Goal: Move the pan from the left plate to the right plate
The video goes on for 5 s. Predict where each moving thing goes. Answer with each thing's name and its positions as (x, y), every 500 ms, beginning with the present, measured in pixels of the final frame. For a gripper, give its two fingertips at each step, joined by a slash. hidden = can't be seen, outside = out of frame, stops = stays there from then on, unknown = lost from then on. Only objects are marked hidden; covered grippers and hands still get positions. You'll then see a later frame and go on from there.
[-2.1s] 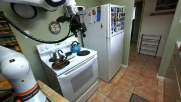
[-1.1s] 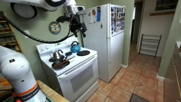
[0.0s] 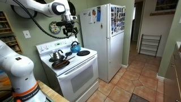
gripper: (76, 38)/(69, 38) (72, 39)/(65, 39) (72, 38)/(65, 39) (69, 41)/(62, 42) (64, 48)/(57, 48) (65, 51)/(60, 51) (67, 54)/(62, 53) (69, 54)/(65, 53) (69, 53)/(65, 53) (69, 55)/(65, 53) (69, 56)/(65, 54)

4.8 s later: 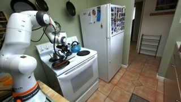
small black frying pan: (60, 63) (60, 63) (60, 63) (60, 63) (60, 63) (60, 63) (60, 63) (61, 62) (61, 62) (62, 62) (64, 60)
wooden spatula: (63, 63) (63, 63) (63, 63) (63, 63) (63, 63) (63, 63) (63, 62) (64, 62) (63, 62) (64, 62) (66, 60)
gripper: (69, 55)/(65, 54) (68, 56)/(65, 55) (68, 57)/(65, 56) (68, 57)/(65, 56) (69, 57)/(66, 56) (68, 57)/(67, 57) (69, 56)/(67, 56) (69, 55)/(68, 55) (70, 56)/(69, 55) (72, 56)/(71, 55) (75, 56)/(75, 55)

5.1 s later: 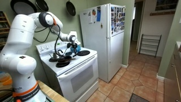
small black frying pan: (65, 59) (67, 59) (68, 58) (69, 58) (69, 58) (71, 57) (74, 57) (77, 55) (80, 54) (82, 53) (83, 52)
wooden spatula: (67, 60) (68, 59) (69, 59) (70, 58) (70, 58) (72, 58) (74, 57) (76, 56) (80, 54) (81, 53) (83, 53)
gripper: (76, 56)/(76, 55) (78, 56)/(78, 55) (79, 56)/(79, 55) (79, 56)/(79, 55) (79, 56)/(79, 55) (80, 56)/(81, 55) (82, 55)/(83, 54) (84, 54)/(85, 53) (86, 54)/(87, 53) stops

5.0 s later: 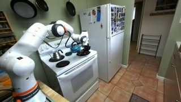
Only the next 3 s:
gripper: (87, 53)/(88, 53) (87, 53)/(88, 52) (87, 53)/(88, 52) (86, 52)/(90, 50) (84, 48)/(87, 45) (77, 42)/(79, 40) (72, 43)/(72, 41)

